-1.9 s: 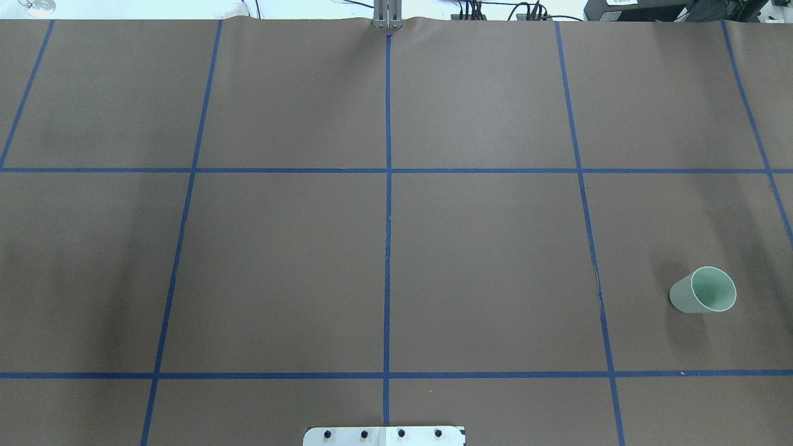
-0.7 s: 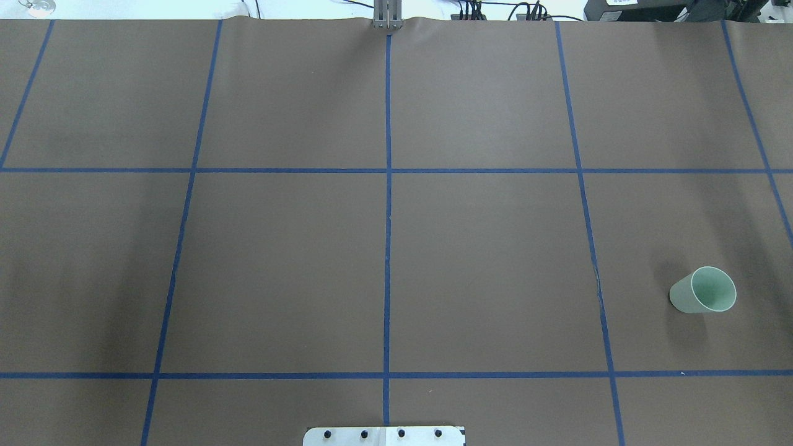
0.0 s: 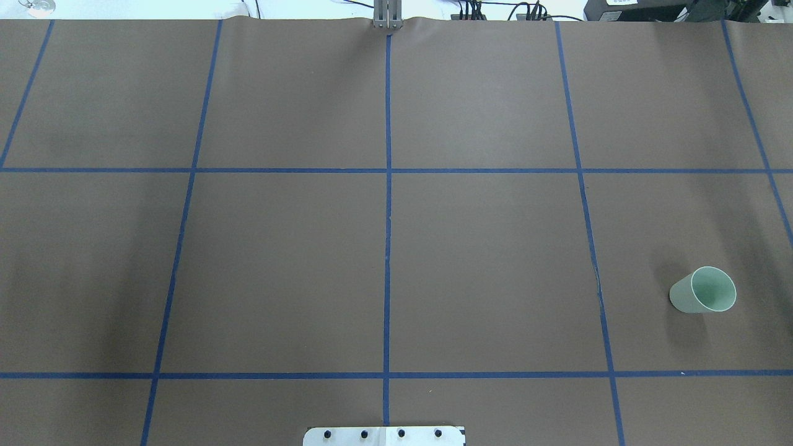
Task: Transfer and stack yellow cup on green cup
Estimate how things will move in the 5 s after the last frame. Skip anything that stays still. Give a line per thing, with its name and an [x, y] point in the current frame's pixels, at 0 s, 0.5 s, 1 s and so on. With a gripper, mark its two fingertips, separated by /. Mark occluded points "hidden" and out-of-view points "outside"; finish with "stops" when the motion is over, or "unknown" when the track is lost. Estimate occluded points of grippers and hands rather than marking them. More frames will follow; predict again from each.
robot's right gripper: outside [783, 172]/outside [768, 175]/outside [767, 175]/outside [766, 175]/outside [753, 179]/[792, 171] [741, 178]/[779, 169] [734, 181]/[773, 172] [726, 186]/[764, 177] [720, 191]/[757, 181] [717, 193]/[754, 184]

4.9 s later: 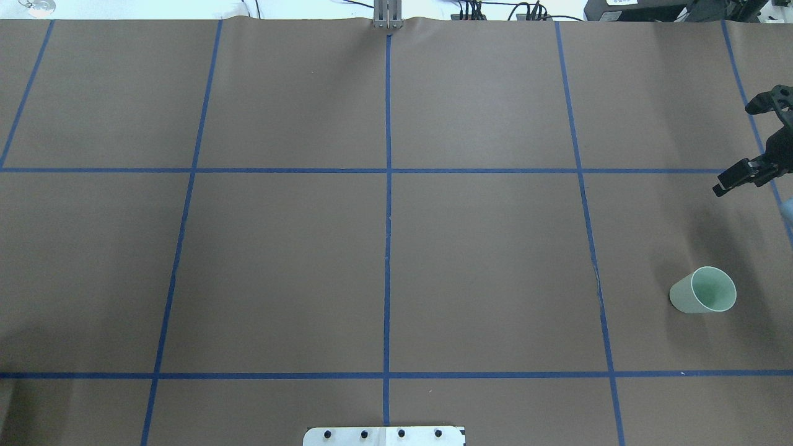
robot's left gripper: outside outside outside outside outside outside outside outside outside outside [8, 141]/[50, 129]
robot's right gripper: [717, 193]/[754, 184] [717, 195]/[753, 186] [712, 194]/[748, 185] [708, 191]/[745, 184] [708, 192]/[744, 184] [707, 192]/[744, 184] [706, 189]/[742, 182] [706, 190]/[743, 182] [704, 190]/[740, 184] [693, 177]/[730, 172] [665, 141]/[703, 138]

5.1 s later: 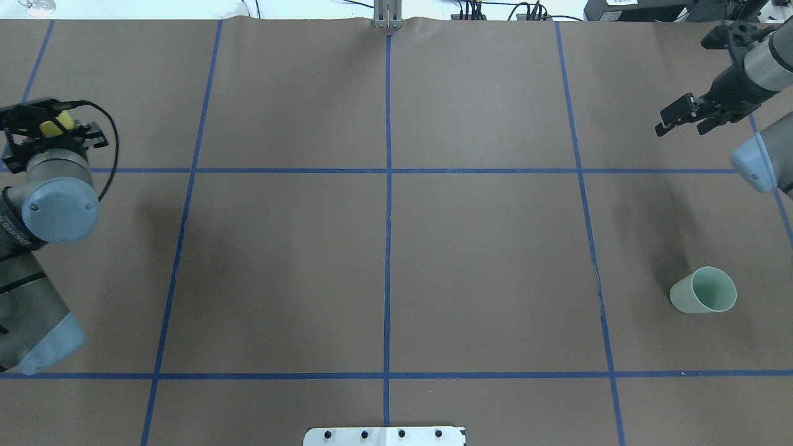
yellow cup: [57, 128] [226, 106] [340, 125] [380, 155] [416, 184] [429, 201] [432, 201] stops
robot's left gripper: [42, 135]/[82, 124] [229, 112]/[262, 116] [335, 126]/[362, 143] [384, 155]/[402, 182] [414, 182]/[430, 212] [426, 196]/[441, 228] [429, 197]/[445, 228] stops
robot's right gripper: [657, 132]/[696, 130] [606, 95]/[647, 97] [542, 92]/[584, 95] [493, 125]/[535, 126] [453, 166]/[496, 169] [447, 178]/[490, 181] [448, 197]/[491, 202] [446, 207]/[487, 212] [445, 210]/[481, 214] [448, 213]/[470, 216] [451, 215]/[462, 216]

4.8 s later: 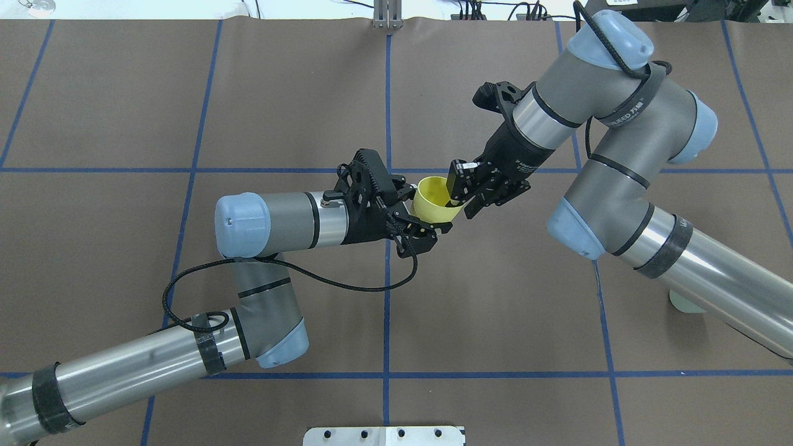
yellow cup: [436, 201] [441, 203] [457, 199] [518, 192] [638, 219] [710, 252] [723, 265] [737, 277] [735, 278] [724, 282] [712, 287]
robot's left gripper: [434, 197]/[450, 228] [433, 199]/[451, 230] [420, 199]/[445, 237] [405, 200]/[429, 238] [389, 186]/[416, 221] [379, 180]/[408, 214] [376, 181]/[405, 214] [376, 181]/[406, 214] [376, 181]/[405, 214] [376, 182]/[405, 214] [353, 175]/[384, 203]
robot's right gripper: [448, 213]/[468, 215] [453, 215]/[459, 216] [466, 204]/[468, 204] [529, 193]/[531, 193] [668, 224]/[670, 225] [736, 262]/[739, 263] [751, 276]/[754, 276] [762, 286]/[764, 286] [758, 286]/[760, 287] [755, 285]/[761, 287] [725, 261]/[768, 275]

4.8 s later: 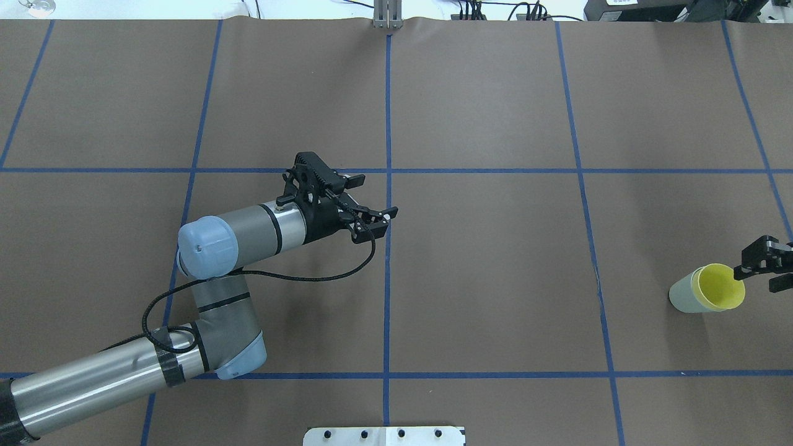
robot's left gripper: [367, 181]/[396, 212] [318, 149]/[353, 169] [246, 110]/[286, 121] [146, 66]/[189, 85] [16, 41]/[59, 56] outside outside outside outside outside outside
robot's right gripper: [738, 275]/[768, 285] [701, 210]/[750, 227] [688, 146]/[734, 158] [685, 122]/[731, 133] [708, 112]/[757, 118] [738, 112]/[787, 116] [743, 115]/[791, 119] [736, 122]/[783, 126] [730, 136]/[778, 138] [727, 139]/[775, 140] [732, 154]/[781, 155]

